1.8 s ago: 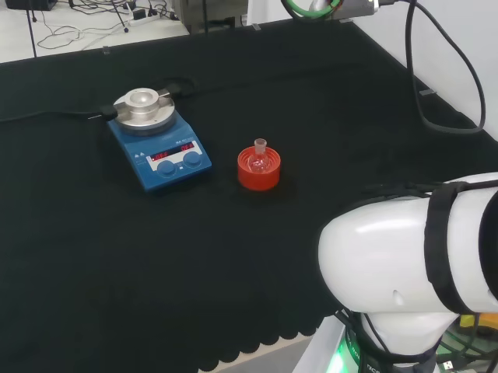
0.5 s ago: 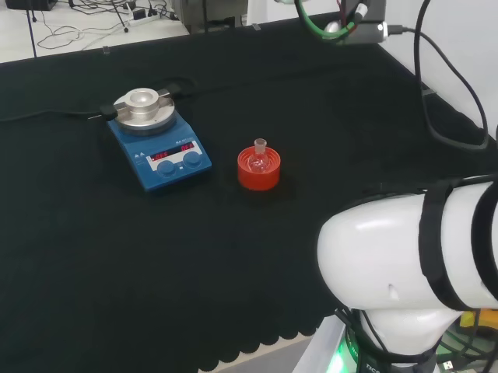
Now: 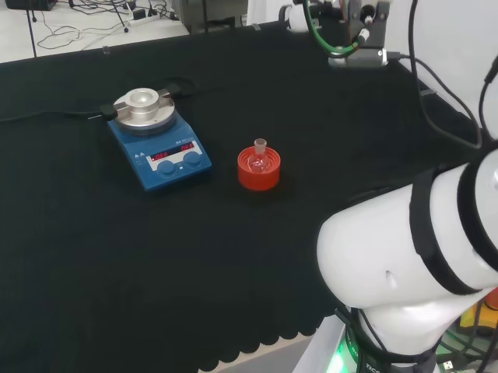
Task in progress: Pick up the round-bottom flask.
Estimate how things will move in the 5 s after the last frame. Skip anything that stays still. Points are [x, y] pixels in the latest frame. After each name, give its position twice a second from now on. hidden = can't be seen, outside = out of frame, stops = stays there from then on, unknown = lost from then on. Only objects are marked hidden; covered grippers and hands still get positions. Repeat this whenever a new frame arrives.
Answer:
robot's hand: [295, 11] [296, 36] [288, 72] [280, 97] [278, 117] [275, 123] [268, 132] [262, 136] [260, 144] stops

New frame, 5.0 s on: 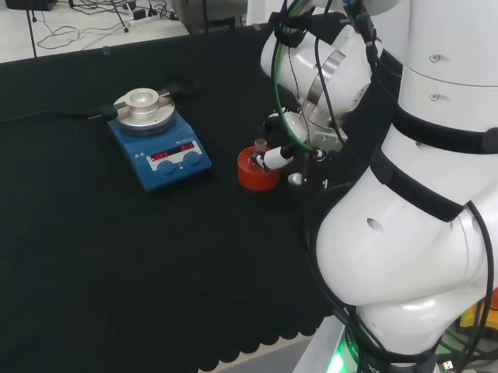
robot's hand: [260, 145] [260, 146] [262, 145] [261, 145] [259, 146] [260, 146] [260, 147] [260, 148] [250, 141] [248, 147] [247, 147]

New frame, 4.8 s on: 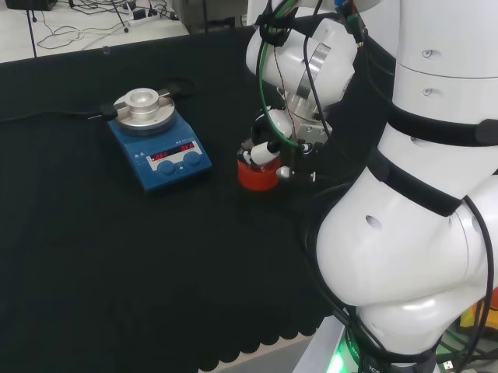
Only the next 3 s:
clear glass round-bottom flask: [256, 159] [255, 159] [255, 159] [254, 158] [256, 153] [261, 142] [263, 134]
robot's hand: [248, 148] [246, 147] [248, 149] [249, 151] [255, 145] [262, 138] [265, 123]

